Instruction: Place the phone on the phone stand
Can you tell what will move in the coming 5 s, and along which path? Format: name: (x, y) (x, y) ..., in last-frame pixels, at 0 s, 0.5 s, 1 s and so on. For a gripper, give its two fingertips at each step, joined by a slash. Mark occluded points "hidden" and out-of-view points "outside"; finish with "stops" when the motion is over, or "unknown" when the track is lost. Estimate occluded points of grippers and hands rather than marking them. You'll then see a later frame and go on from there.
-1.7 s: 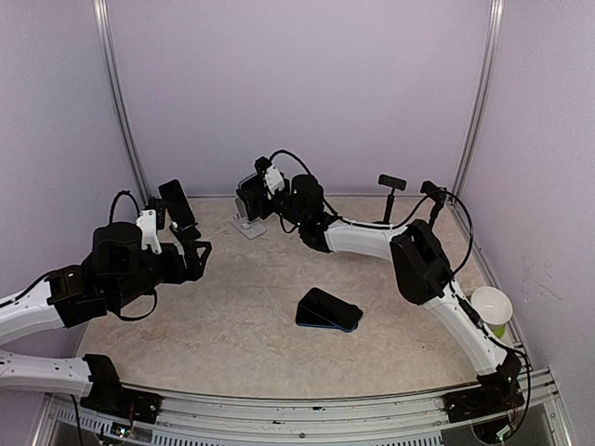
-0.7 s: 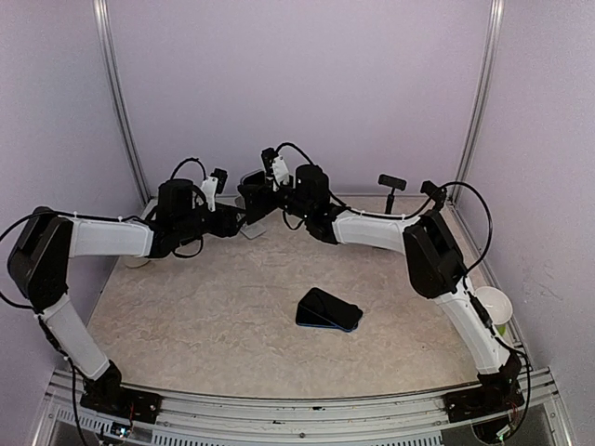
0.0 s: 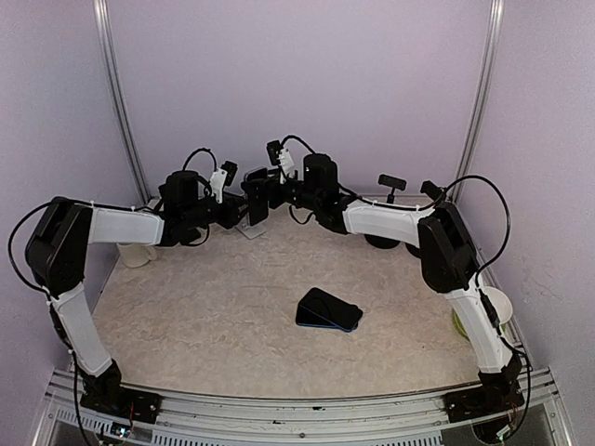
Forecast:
black phone with silver edge: (257, 197) (259, 199) (248, 198) (243, 195) (248, 193) (249, 194) (247, 196) (245, 198) (244, 198) stops
robot's left gripper: (244, 200)/(251, 204) (251, 205)/(252, 206) (237, 206)/(239, 207) (232, 190)/(233, 190) (241, 194)/(243, 195) (244, 199)/(245, 200) (238, 201)/(239, 201) (239, 204)/(240, 204) (236, 203)/(242, 205) (232, 202)/(242, 204) (230, 206)/(240, 207)
robot's right gripper: (244, 185)/(263, 176) (246, 188)/(264, 179) (250, 188)/(271, 176) (259, 204)/(279, 191) (269, 209)/(288, 195) stops

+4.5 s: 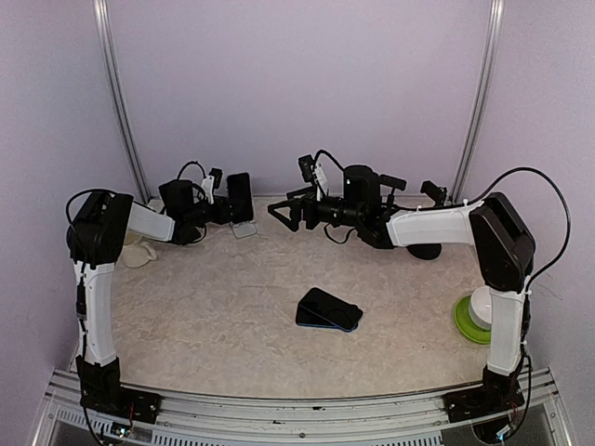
robot's left gripper: (232, 201)/(242, 204) (230, 206)/(240, 207) (225, 202)/(237, 202) (222, 212)/(235, 211) (210, 210)/(231, 207) (214, 195)/(237, 195) (214, 187)/(240, 191) (203, 205)/(234, 201) (187, 218)/(215, 207) (182, 219)/(209, 207) (181, 220)/(207, 208)
robot's right gripper: (269, 210)/(288, 197) (268, 207)/(287, 195) (268, 207)/(287, 195) (268, 207)/(287, 195) (279, 202)/(302, 190) (305, 197)/(335, 183) (332, 206)/(364, 193) (359, 212)/(392, 201) (396, 184)/(426, 184) (390, 179)/(413, 180) (395, 181)/(406, 181)

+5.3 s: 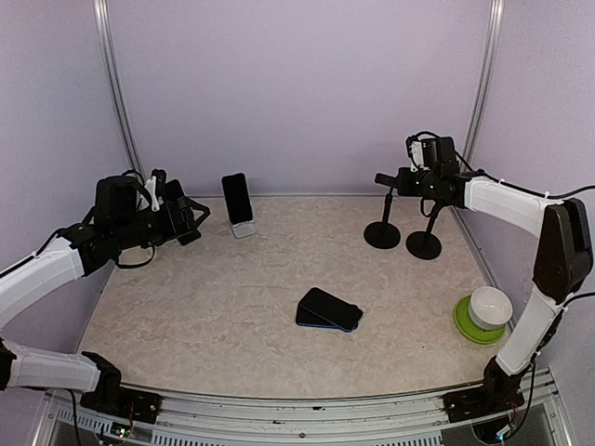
black round-base phone stand: (384, 215) (371, 215) (352, 228) (343, 230) stops
robot's left gripper: (182, 223)/(208, 211) (181, 223)/(207, 210) (183, 223)/(207, 210) (182, 223)/(207, 210) (172, 220)/(198, 207) (164, 225)/(189, 210) (168, 232)/(193, 217) (167, 236)/(192, 221) (163, 236)/(188, 222) (161, 237)/(186, 222) (159, 240)/(185, 226)
robot's right gripper: (397, 181)/(404, 181) (392, 180)/(394, 180) (373, 186)/(375, 186) (357, 187)/(365, 187) (360, 176)/(379, 173) (349, 214)/(373, 200) (336, 252)/(358, 231) (312, 279)/(333, 254) (307, 295)/(328, 270) (306, 308)/(326, 284) (307, 314)/(327, 289)

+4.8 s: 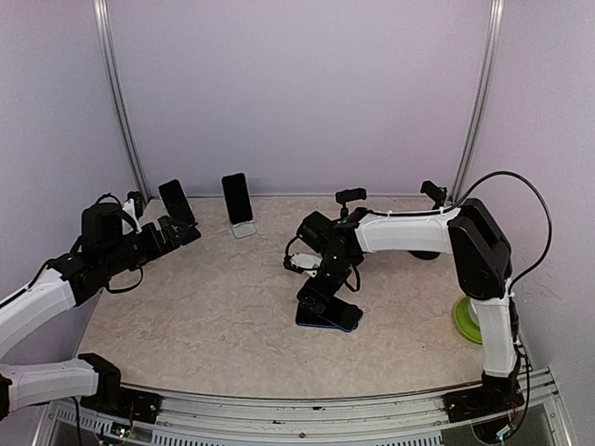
black phone: (331, 308) (331, 309) (329, 308) (325, 304) (316, 298) (307, 293) (300, 287) (297, 287) (293, 283) stops
robot's left gripper: (160, 240)/(186, 226) (158, 240)/(185, 226) (158, 241)/(184, 227) (158, 241)/(184, 227) (172, 253)/(198, 242) (211, 284)/(237, 280) (242, 305)/(268, 304) (268, 295)/(290, 293) (278, 295)/(294, 293) (291, 290)/(295, 289) (289, 293)/(290, 293)
robot's right gripper: (306, 312)/(326, 288) (306, 314)/(325, 292) (306, 310)/(321, 293) (300, 303)/(315, 285) (289, 294)/(305, 279) (284, 280)/(302, 270) (278, 273)/(297, 266) (277, 273)/(296, 268) (274, 264)/(294, 262) stops

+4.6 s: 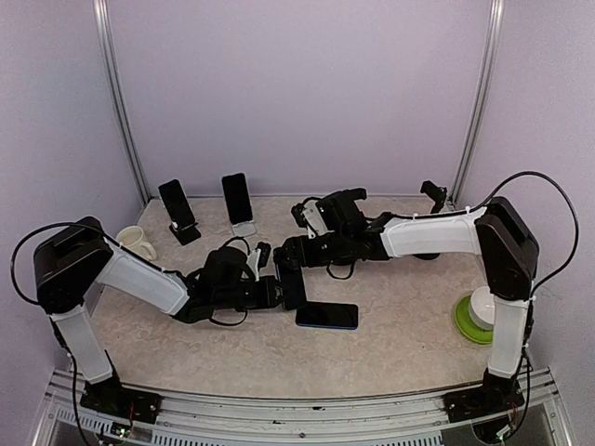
black phone: (290, 279) (292, 281) (293, 283) (295, 286) (296, 289) (298, 292) (299, 296) (300, 297) (309, 295) (339, 280) (360, 276)
robot's left gripper: (290, 291)/(291, 291) (287, 291)/(288, 291) (283, 287)/(284, 288) (291, 303)/(291, 304) (292, 306)/(293, 307) (293, 308)/(293, 309) (294, 308)/(294, 309) (294, 308)/(294, 309) (285, 277)/(291, 302) (269, 241)/(290, 254) (281, 209)/(303, 214)
robot's right gripper: (276, 260)/(296, 259) (268, 259)/(297, 256) (287, 247)/(307, 235) (293, 251)/(294, 234) (291, 264)/(285, 251) (284, 264)/(278, 255) (281, 267)/(277, 260) (279, 264)/(278, 262) (283, 265)/(282, 263) (323, 245)/(323, 244) (364, 231)/(366, 230)

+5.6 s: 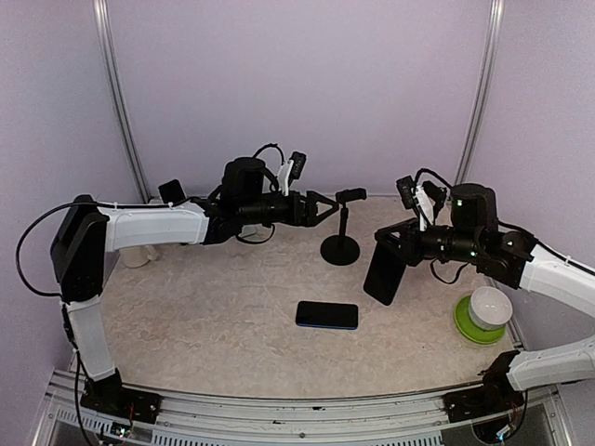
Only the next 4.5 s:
black round-base phone stand: (343, 230) (343, 230) (343, 230) (343, 230) (343, 230) (341, 234) (335, 254) (332, 265) stops
black phone: (387, 270) (389, 273) (390, 275) (389, 276) (387, 278) (385, 278) (376, 267) (357, 245) (349, 220) (354, 198)
robot's left gripper: (316, 205)/(338, 207) (328, 203)/(346, 207) (328, 197)/(343, 200) (333, 199)/(345, 202) (339, 202)/(343, 203) (336, 207)/(340, 209) (330, 223)/(332, 225) (325, 230)/(328, 233) (316, 223)/(319, 232) (317, 219)/(321, 227)
robot's right gripper: (378, 235)/(380, 234) (381, 238)/(383, 237) (381, 238)/(383, 238) (381, 240)/(383, 239) (380, 242)/(382, 241) (376, 245)/(377, 244) (366, 233)/(367, 232) (344, 211)/(345, 209) (338, 183)/(338, 181) (349, 157)/(347, 156)

